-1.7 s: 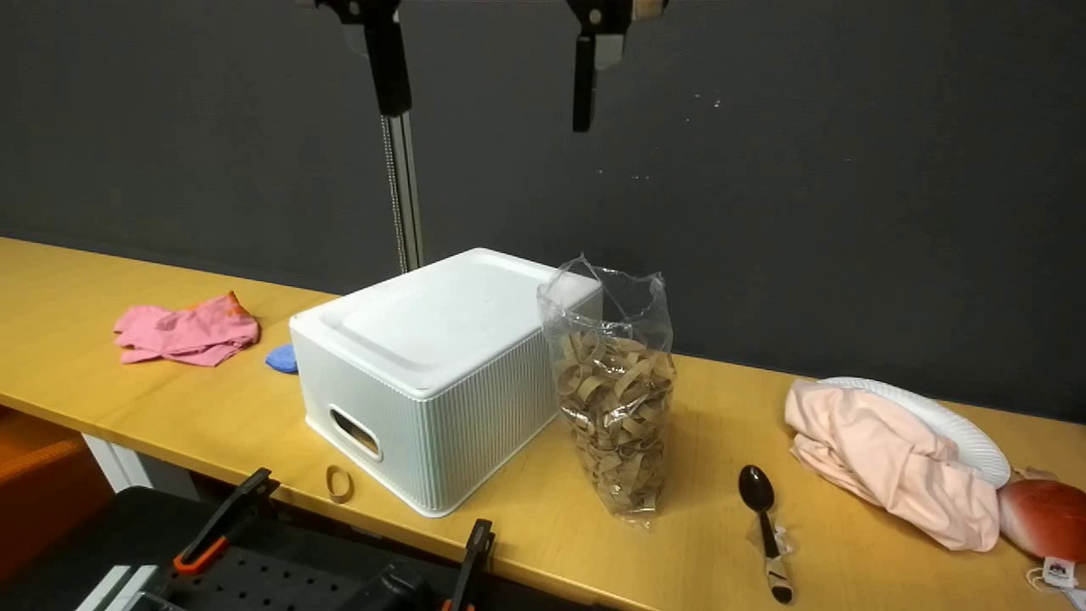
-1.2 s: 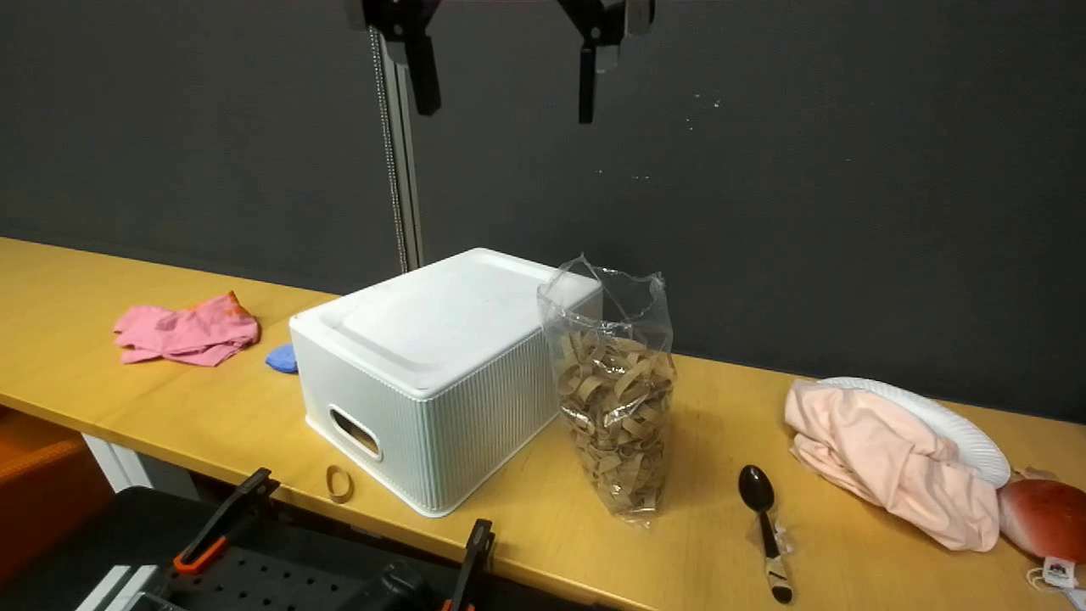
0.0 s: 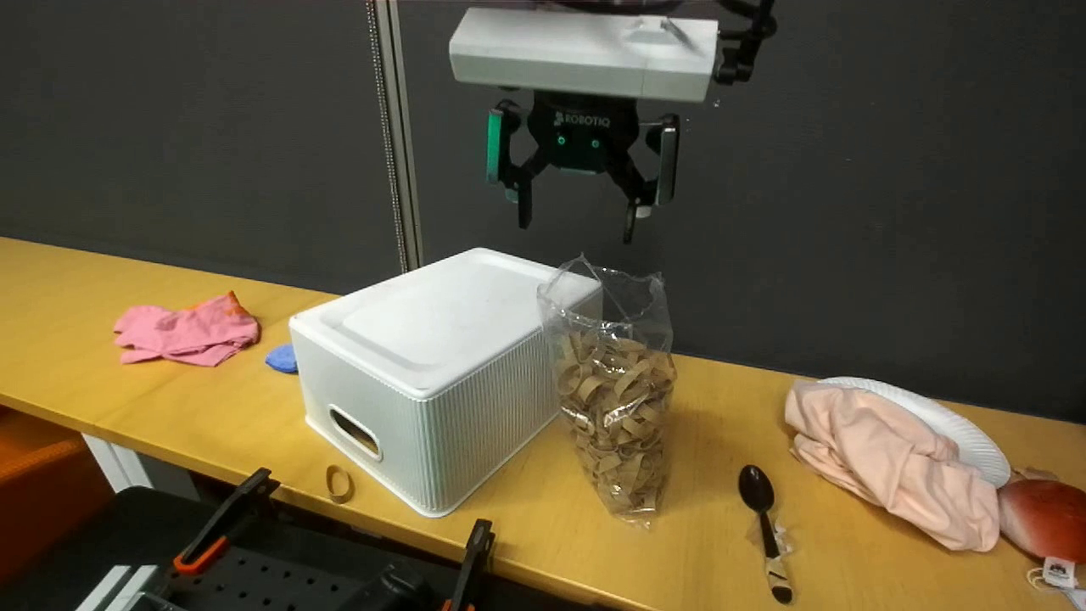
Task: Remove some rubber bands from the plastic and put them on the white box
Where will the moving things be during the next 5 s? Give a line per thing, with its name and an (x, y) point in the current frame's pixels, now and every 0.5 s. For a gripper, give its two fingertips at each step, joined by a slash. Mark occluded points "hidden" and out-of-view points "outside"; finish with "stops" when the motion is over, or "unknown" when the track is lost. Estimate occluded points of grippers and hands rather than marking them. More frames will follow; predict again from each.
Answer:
gripper: (626, 239)/(532, 227) (631, 275)/(547, 262) (611, 290)/(568, 283) (597, 303)/(596, 302) (613, 335)/(607, 334) (625, 348)/(573, 337) (643, 351)/(569, 336) (654, 370)/(575, 357) (672, 368)/(593, 360) (654, 379)/(580, 372) (669, 360)/(591, 353)

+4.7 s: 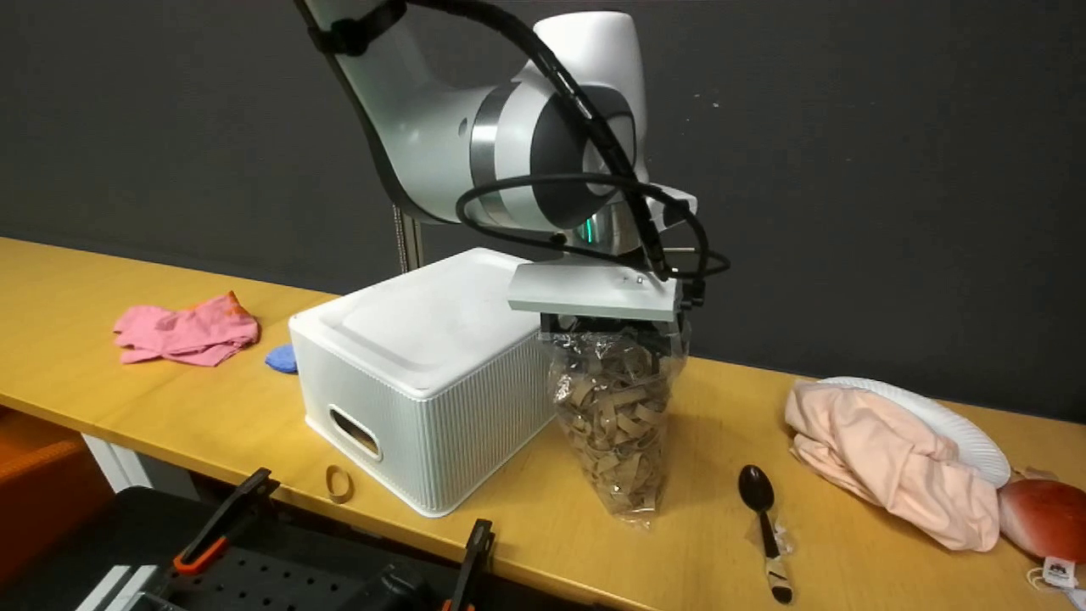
small bunch of tan rubber bands: (611, 377) (619, 376) (624, 375) (622, 376) (619, 379) (614, 386) (613, 390) (619, 388) (625, 365) (633, 323) (625, 283)
gripper: (655, 377)/(580, 371) (674, 353)/(596, 346) (673, 351)/(598, 344) (655, 357)/(614, 353) (656, 372)/(601, 366) (651, 389)/(594, 382) (651, 393)/(594, 386) (630, 391)/(617, 389) (635, 358)/(629, 358) (653, 311)/(648, 311) (654, 272)/(648, 272)

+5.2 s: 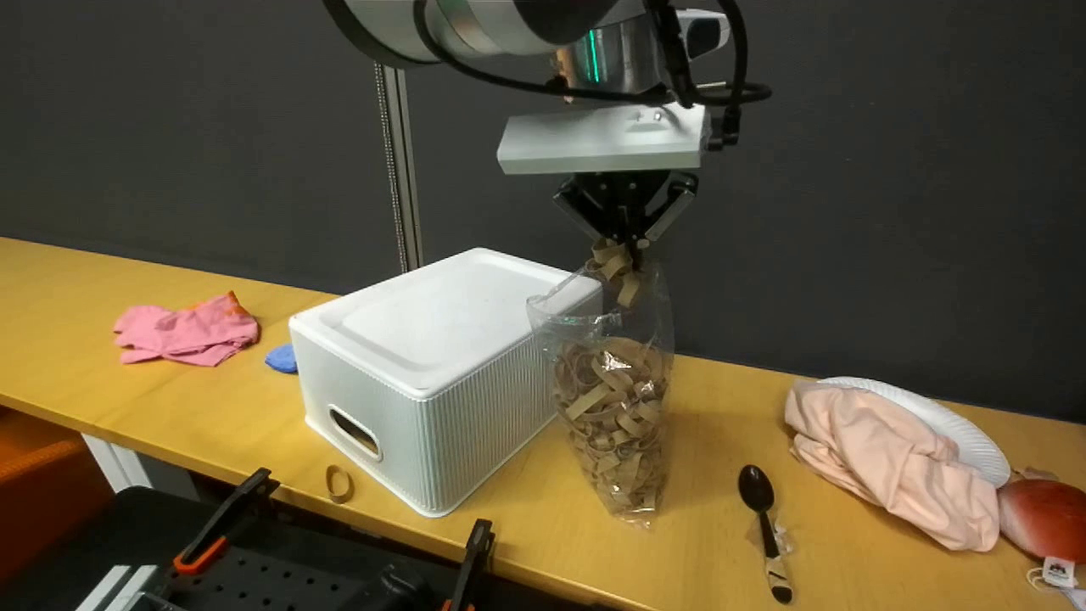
small bunch of tan rubber bands: (616, 270) (592, 232) (542, 210) (504, 224) (470, 248) (467, 283) (465, 300) (475, 304) stops
gripper: (635, 264)/(630, 264) (598, 227)/(593, 227) (555, 202)/(550, 202) (508, 224)/(504, 224) (478, 246)/(474, 246) (476, 283)/(471, 283) (486, 288)/(454, 285) (511, 262)/(446, 256) (542, 221)/(471, 214) (563, 234)/(516, 228) (551, 266)/(542, 265)

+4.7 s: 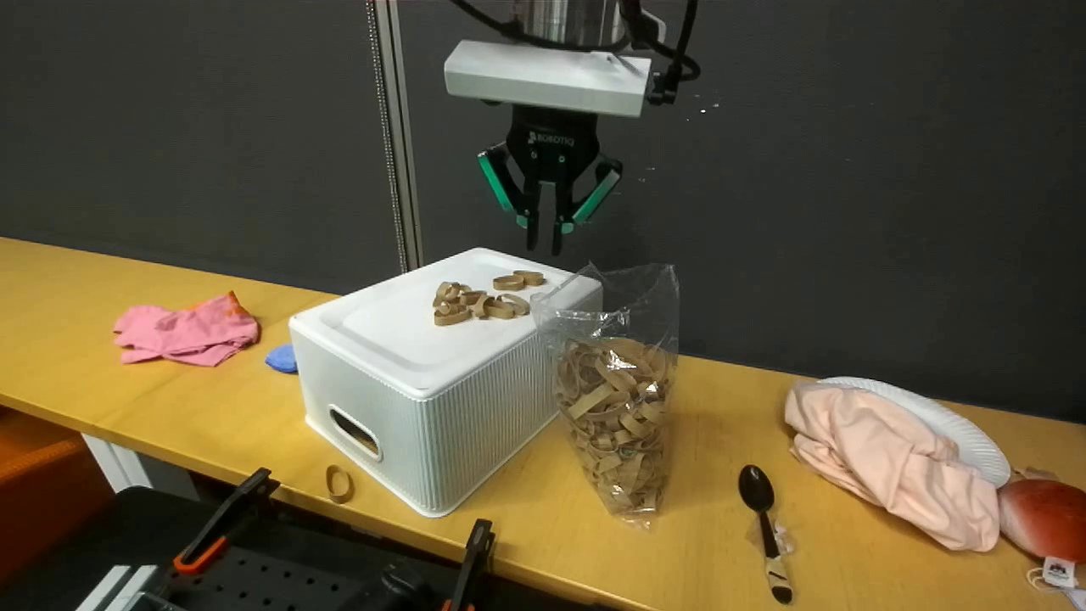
gripper: (559, 252)/(533, 248) (558, 278)/(548, 276) (578, 291)/(563, 288) (599, 315)/(588, 312) (606, 342)/(605, 342) (613, 364)/(612, 364) (609, 366)/(602, 365) (628, 361)/(585, 351) (622, 374)/(578, 364) (626, 400)/(579, 388) (641, 410)/(590, 399)

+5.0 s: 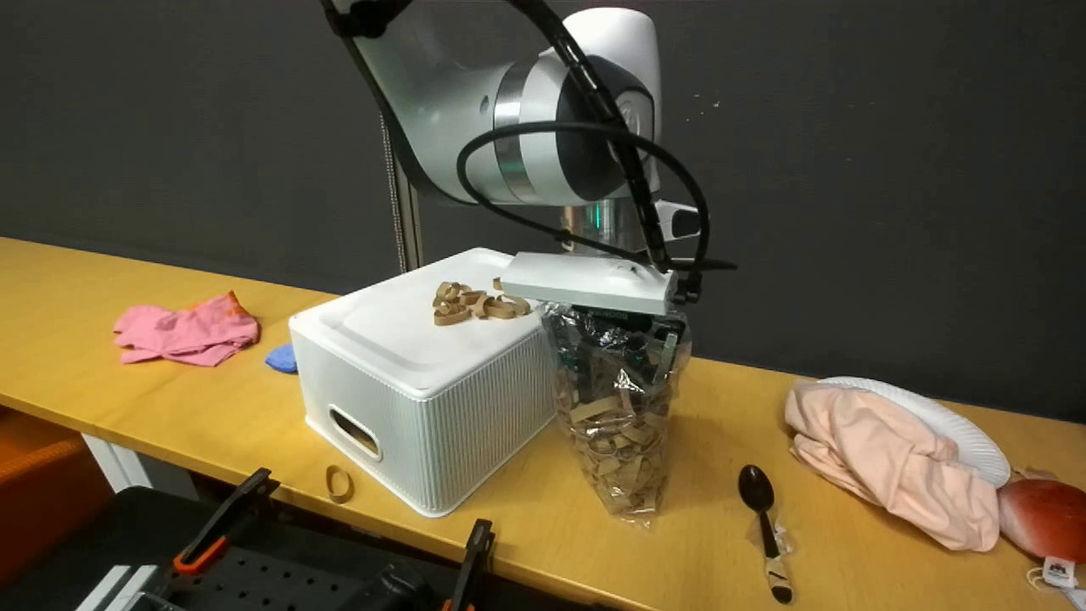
large bunch of tan rubber bands: (618, 401) (610, 410) (609, 407) (620, 364) (632, 323) (632, 304) (624, 277) (612, 254) (576, 240) (535, 229) (494, 217)
gripper: (641, 410)/(590, 399) (627, 411)/(589, 405) (611, 407)/(606, 406) (632, 363)/(627, 362) (645, 306)/(639, 306) (642, 283)/(636, 283) (626, 260)/(621, 260) (609, 231)/(603, 231) (587, 194)/(582, 194) (557, 191)/(552, 192) (498, 202)/(494, 202)

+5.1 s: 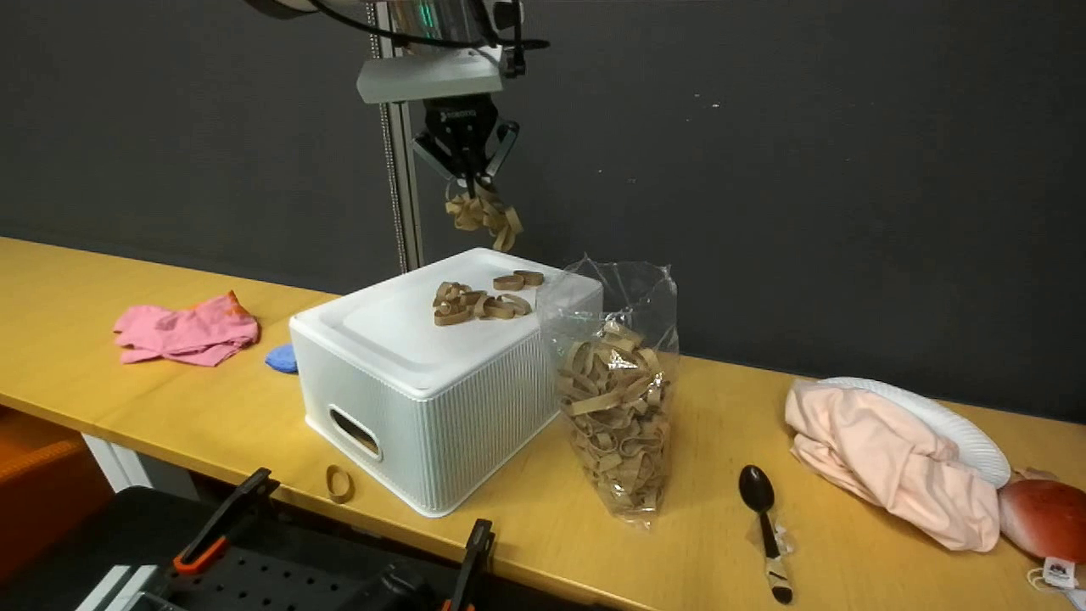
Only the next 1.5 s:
large bunch of tan rubber bands: (484, 217) (466, 242) (455, 275) (440, 286)
gripper: (484, 202)/(479, 202) (466, 230)/(462, 230) (449, 261)/(445, 261) (462, 261)/(427, 260)

